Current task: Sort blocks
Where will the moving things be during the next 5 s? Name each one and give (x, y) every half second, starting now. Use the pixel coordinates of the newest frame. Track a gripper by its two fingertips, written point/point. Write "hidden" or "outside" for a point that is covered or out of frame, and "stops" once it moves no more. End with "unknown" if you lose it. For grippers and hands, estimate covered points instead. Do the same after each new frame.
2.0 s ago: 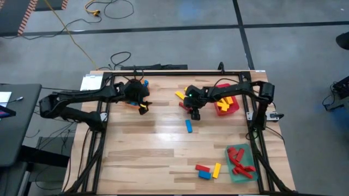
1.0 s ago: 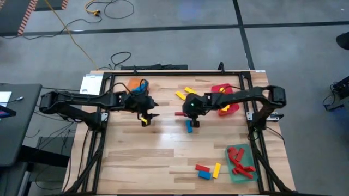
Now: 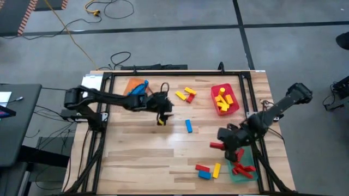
long red block: (218, 146) (233, 160) (243, 170) (246, 170) (243, 164) (239, 158) (238, 155) hidden hidden (237, 155) (237, 155)
robot's left gripper: (174, 106)/(174, 115) (177, 93)/(176, 101) (176, 89)/(174, 96) (178, 92)/(176, 99) (185, 108)/(182, 115) (186, 119)/(181, 126) (184, 97)/(182, 104) (179, 92)/(179, 98) (178, 94)/(177, 99) (172, 95)/(172, 101) (171, 93)/(171, 99)
robot's right gripper: (221, 150)/(222, 148) (237, 165)/(238, 163) (250, 175)/(251, 173) (252, 177)/(253, 175) (247, 166)/(248, 164) (247, 167)/(252, 161) (238, 166)/(244, 160) (222, 164)/(226, 157) (212, 159)/(216, 152) (197, 142)/(201, 135) (186, 118)/(190, 112)

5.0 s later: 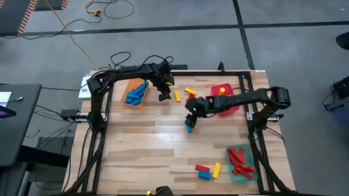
red notched block: (190, 98) (190, 98) (190, 100) (190, 106) (190, 108) stops
yellow block: (177, 96) (177, 96) (177, 97) (176, 98) (176, 98) (176, 98) (174, 99) (171, 100) (172, 100) (177, 100) (178, 100)
robot's left gripper: (171, 93)/(171, 99) (166, 96)/(166, 102) (163, 105)/(163, 112) (155, 110)/(156, 116) (166, 102)/(165, 109) (165, 107)/(164, 114) (161, 105)/(161, 112) (165, 102)/(166, 109) (167, 98)/(171, 104) (166, 101)/(170, 106) (167, 100)/(168, 105)
robot's right gripper: (186, 118)/(190, 112) (178, 106)/(182, 101) (176, 100)/(180, 96) (174, 111)/(176, 106) (181, 110)/(185, 105) (177, 107)/(182, 103) (171, 106)/(174, 103) (175, 109)/(179, 104) (187, 102)/(192, 96) (188, 109)/(192, 102) (189, 110)/(193, 103)

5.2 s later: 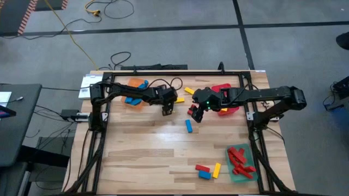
robot's left gripper: (168, 96)/(169, 104) (175, 97)/(176, 105) (175, 102)/(176, 107) (176, 104)/(176, 104) (173, 102)/(173, 103) (175, 103)/(176, 109) stops
robot's right gripper: (189, 110)/(193, 103) (189, 112)/(192, 105) (188, 114)/(191, 107) (188, 114)/(192, 107) (195, 105)/(200, 100) (187, 101)/(190, 98) (186, 97)/(189, 95) (188, 93)/(190, 91) (188, 92)/(190, 90) (186, 93)/(189, 91) (183, 98)/(185, 97)

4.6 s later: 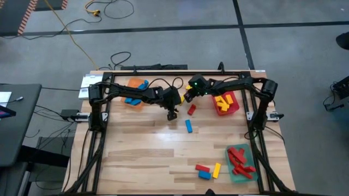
yellow block: (182, 100) (178, 106) (182, 107) (182, 107) (178, 108) (175, 109) (175, 109) (175, 109) (177, 109) (179, 108) (181, 106)
robot's left gripper: (177, 105)/(178, 111) (174, 105)/(175, 111) (174, 105)/(175, 113) (174, 102)/(175, 110) (173, 101)/(173, 110) (172, 106)/(172, 115) (174, 108)/(173, 116) (175, 107)/(175, 116) (176, 109)/(176, 116) (176, 110)/(176, 113) (171, 110)/(171, 113)
robot's right gripper: (186, 93)/(189, 91) (181, 99)/(183, 97) (184, 103)/(187, 101) (184, 104)/(187, 102) (178, 106)/(180, 104) (181, 105)/(183, 102) (182, 108)/(185, 105) (184, 107)/(186, 104) (184, 109)/(186, 107) (190, 106)/(192, 104) (200, 111)/(202, 108)

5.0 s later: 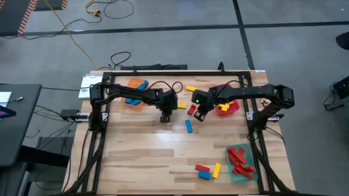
yellow block: (181, 106) (181, 106) (180, 106) (180, 106) (180, 106) (174, 112) (169, 119) (168, 122) (168, 124) (168, 125) (171, 126)
robot's left gripper: (171, 110)/(171, 113) (176, 103)/(176, 110) (177, 102)/(177, 110) (177, 104)/(177, 110) (176, 107)/(176, 110) (171, 112)/(170, 115) (165, 119)/(163, 122) (165, 122)/(162, 125) (166, 124)/(163, 126) stops
robot's right gripper: (200, 111)/(202, 108) (198, 112)/(200, 109) (194, 113)/(196, 110) (193, 113)/(195, 110) (193, 114)/(195, 111) (192, 123)/(192, 119) (185, 134)/(184, 129) (177, 133)/(177, 125) (173, 131)/(172, 123) (171, 130)/(171, 125) (171, 129)/(171, 126)

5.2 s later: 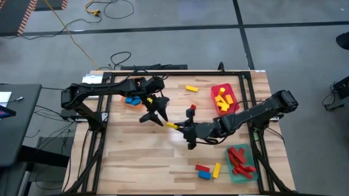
yellow block: (172, 126) (206, 108) (221, 98) hidden (224, 101) (224, 102) (224, 102) (224, 103) (224, 103) hidden hidden
robot's left gripper: (167, 122)/(163, 126) (164, 112)/(162, 117) (165, 126)/(162, 131) (175, 136)/(171, 142) (184, 146)/(179, 151) (191, 152)/(187, 157) (194, 162)/(189, 168) (192, 164)/(188, 171) (190, 165)/(186, 172) (195, 164)/(192, 172) (199, 168)/(196, 175)
robot's right gripper: (175, 129)/(175, 126) (198, 114)/(199, 112) (221, 102)/(222, 100) (221, 99)/(222, 98) (221, 99)/(222, 98) (220, 101)/(221, 99) (220, 100)/(222, 99) (218, 102)/(223, 98) (218, 101)/(225, 96) (212, 107)/(218, 102) (210, 113)/(215, 107)

